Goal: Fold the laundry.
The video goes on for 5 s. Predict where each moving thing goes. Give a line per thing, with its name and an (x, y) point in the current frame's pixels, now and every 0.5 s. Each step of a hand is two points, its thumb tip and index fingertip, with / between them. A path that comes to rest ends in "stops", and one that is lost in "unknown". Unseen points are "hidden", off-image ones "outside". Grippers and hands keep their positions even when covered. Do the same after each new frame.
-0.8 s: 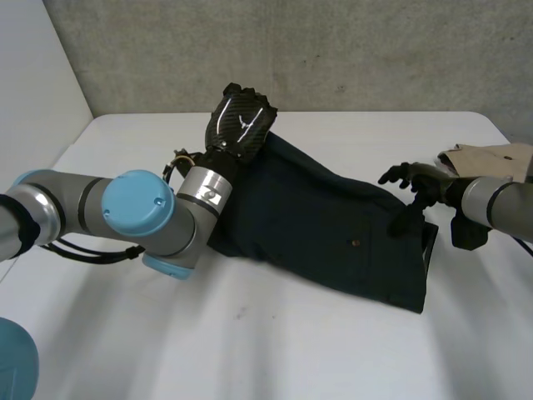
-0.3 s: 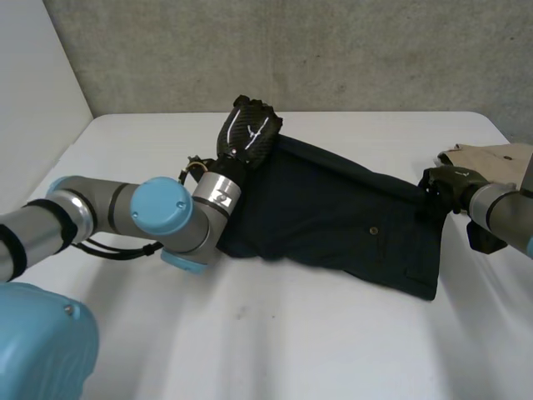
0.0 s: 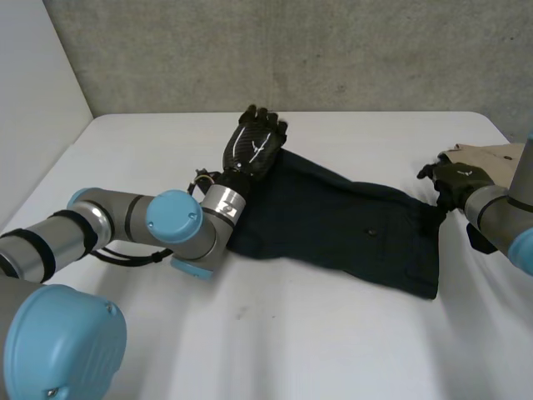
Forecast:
dark green shorts: (328, 223) (323, 225) (321, 225) (320, 233) (319, 240) (319, 245) (320, 247) (320, 248) (319, 248) (317, 246) (317, 230)
left robot hand: (272, 160)/(284, 126) (231, 148)/(248, 57) (227, 212)/(243, 127) (224, 195)/(239, 107) (221, 178)/(234, 87) (240, 200)/(253, 116) (272, 249)/(288, 178) (287, 196)/(322, 110) (281, 225)/(332, 132) (277, 236)/(328, 141) (276, 235)/(329, 142)
right robot hand: (430, 225)/(419, 176) (444, 247)/(429, 173) (416, 290)/(406, 245) (357, 277)/(340, 235) (298, 265)/(274, 226) (304, 261)/(281, 216) (353, 263)/(336, 208) (394, 234)/(376, 160) (337, 316)/(311, 242) (341, 302)/(316, 240) (344, 262)/(325, 222)

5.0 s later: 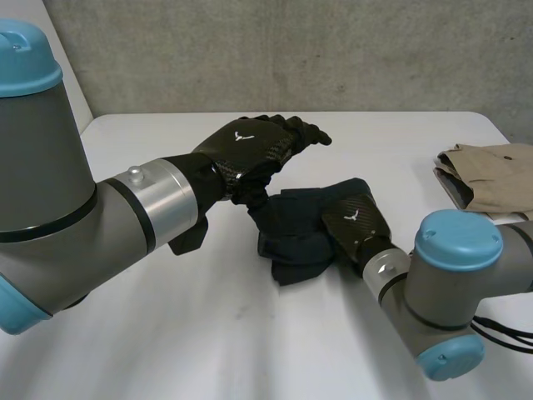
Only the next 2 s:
dark green shorts: (317, 230) (416, 157) (480, 122) (495, 146) (506, 165)
left robot hand: (276, 235)/(329, 142) (276, 236)/(327, 142) (273, 229)/(321, 135) (264, 213)/(308, 117) (257, 200)/(297, 102)
right robot hand: (344, 262)/(325, 222) (437, 170)/(419, 129) (493, 115)/(476, 73) outside outside

